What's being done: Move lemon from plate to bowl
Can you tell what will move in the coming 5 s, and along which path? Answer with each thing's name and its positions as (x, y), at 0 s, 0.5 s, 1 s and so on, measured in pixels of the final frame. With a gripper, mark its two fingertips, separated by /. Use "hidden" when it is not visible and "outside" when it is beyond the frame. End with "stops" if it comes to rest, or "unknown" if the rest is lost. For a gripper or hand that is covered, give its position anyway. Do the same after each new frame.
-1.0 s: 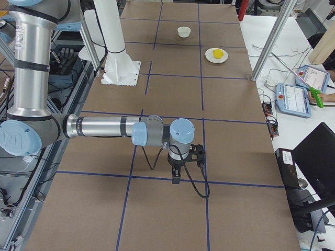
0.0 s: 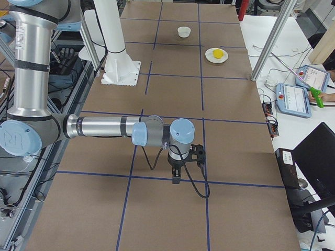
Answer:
yellow lemon: (218, 53) (218, 53) (218, 53) (218, 53) (218, 53) (218, 53) (218, 53) (219, 52) (222, 49) (214, 42) (202, 34)
robot's left gripper: outside/(193, 2) (203, 12)/(199, 16) (210, 31)/(207, 36) (217, 42)/(216, 47) (217, 48)/(216, 54) (216, 53)/(215, 59) (216, 54)/(215, 59) (216, 54)/(215, 59) (219, 51)/(219, 55) (216, 39)/(216, 42) (201, 29)/(200, 32)

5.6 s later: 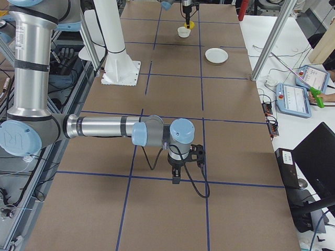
yellow lemon: (189, 25) (186, 28) (184, 30) stops
robot's left gripper: (185, 28)/(185, 31) (181, 28)/(181, 31) (181, 27)/(180, 31) (184, 25)/(182, 30) (194, 12)/(190, 17) outside/(193, 1) outside outside stops

